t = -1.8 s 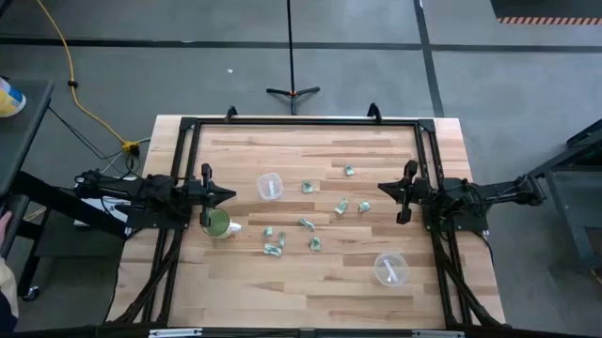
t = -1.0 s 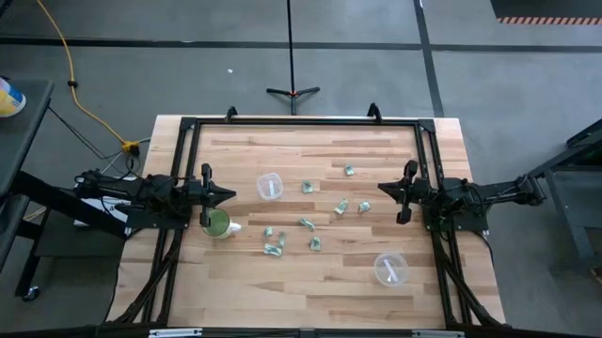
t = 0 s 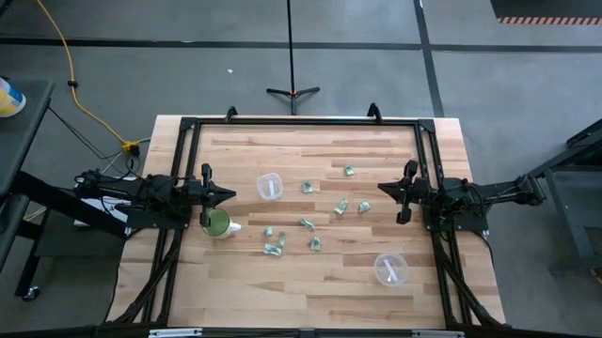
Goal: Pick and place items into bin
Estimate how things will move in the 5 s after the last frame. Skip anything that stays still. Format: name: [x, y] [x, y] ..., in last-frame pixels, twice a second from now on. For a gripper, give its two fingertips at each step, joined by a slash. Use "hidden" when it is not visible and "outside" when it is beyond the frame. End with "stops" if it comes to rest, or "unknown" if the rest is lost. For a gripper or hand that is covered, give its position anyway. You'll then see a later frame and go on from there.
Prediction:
robot's right gripper: [378, 186]/[378, 185] [378, 186]/[378, 185] [378, 187]/[378, 186] [377, 188]/[378, 187] [372, 189]/[376, 179] [366, 190]/[371, 175] [355, 197]/[358, 182] [352, 208]/[355, 193] [359, 214]/[363, 202] [360, 211]/[361, 208] [353, 224]/[353, 223]

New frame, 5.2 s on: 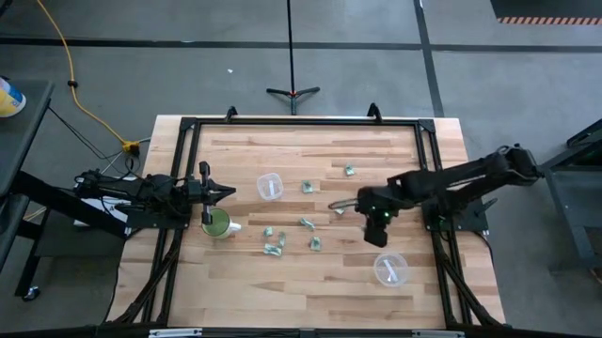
robot's right gripper: [366, 231]/[366, 231] [389, 263]/[389, 263] [392, 271]/[393, 269] [369, 248]/[373, 237] [339, 196]/[347, 183] [336, 167]/[348, 160] [340, 173]/[351, 166] [344, 173]/[345, 172] [353, 201]/[354, 200] [379, 249]/[379, 249] [390, 268]/[390, 267]

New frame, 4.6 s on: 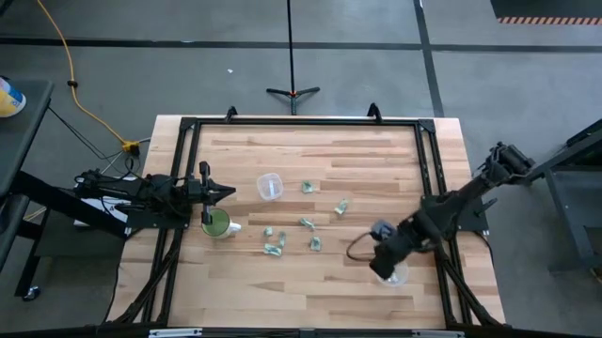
green wrapped candy: [341, 207] [341, 207] [341, 207] hidden hidden hidden hidden hidden [386, 269] stops
robot's right gripper: [383, 257]/[383, 257] [389, 268]/[390, 267] [350, 231]/[358, 219] [339, 210]/[344, 197] [339, 216]/[340, 203] [349, 220]/[349, 218] [377, 253]/[377, 253] [391, 270]/[392, 267] [334, 250]/[335, 242] [302, 197]/[305, 189] [302, 189]/[305, 174]

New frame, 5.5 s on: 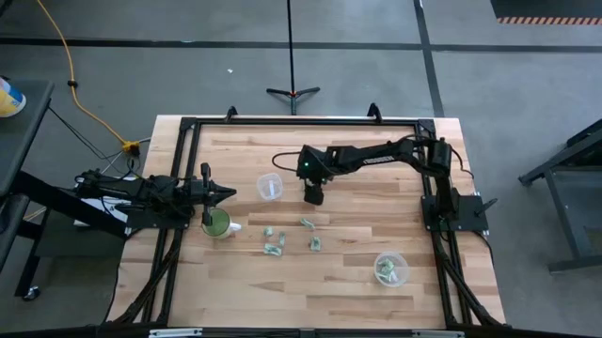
green wrapped candy: hidden hidden hidden [292, 184] [291, 183] [290, 182] [287, 182] [276, 183] [274, 182] [272, 185] [270, 188]
robot's right gripper: [304, 190]/[307, 178] [301, 183]/[301, 183] [284, 172]/[284, 171] [290, 184]/[292, 172] [291, 185]/[293, 175] [292, 181]/[292, 180] [285, 174]/[285, 174] [276, 179]/[276, 179] [273, 176]/[274, 173] [280, 200]/[280, 191] [301, 226]/[301, 212]

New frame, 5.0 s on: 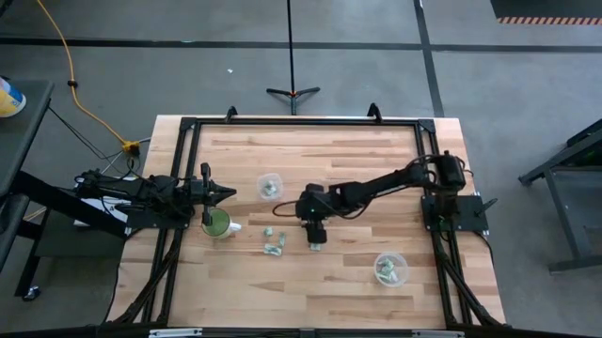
green wrapped candy: hidden hidden hidden [278, 203] [271, 182] [269, 181] [269, 187] stops
green wrapped candy: [315, 244] [315, 244] [315, 244] [315, 244] [315, 244] hidden hidden hidden [315, 244] [314, 244] [283, 213]
robot's right gripper: [301, 226]/[301, 212] [304, 227]/[304, 214] [299, 221]/[298, 219] [271, 188]/[271, 187] [268, 175]/[268, 175] [268, 175]/[268, 174] [270, 196]/[270, 189] [305, 244]/[304, 233] [315, 245]/[314, 236] [315, 242]/[315, 241] [281, 218]/[281, 218]

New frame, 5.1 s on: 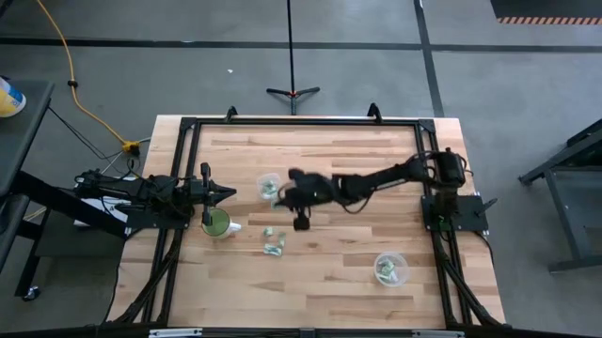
green wrapped candy: [276, 205] [267, 186] stops
robot's left gripper: [236, 189]/[236, 192] [236, 189]/[236, 192] [236, 189]/[236, 193] [236, 189]/[236, 192] [235, 188]/[236, 191] [234, 175]/[234, 192] [276, 197]/[276, 216] [285, 222]/[284, 238] [287, 227]/[286, 242] [287, 230]/[285, 239] [291, 228]/[290, 230]
robot's right gripper: [276, 205]/[276, 205] [268, 185]/[268, 184] [286, 195]/[285, 187] [349, 190]/[349, 190] [379, 184]/[379, 184] stops

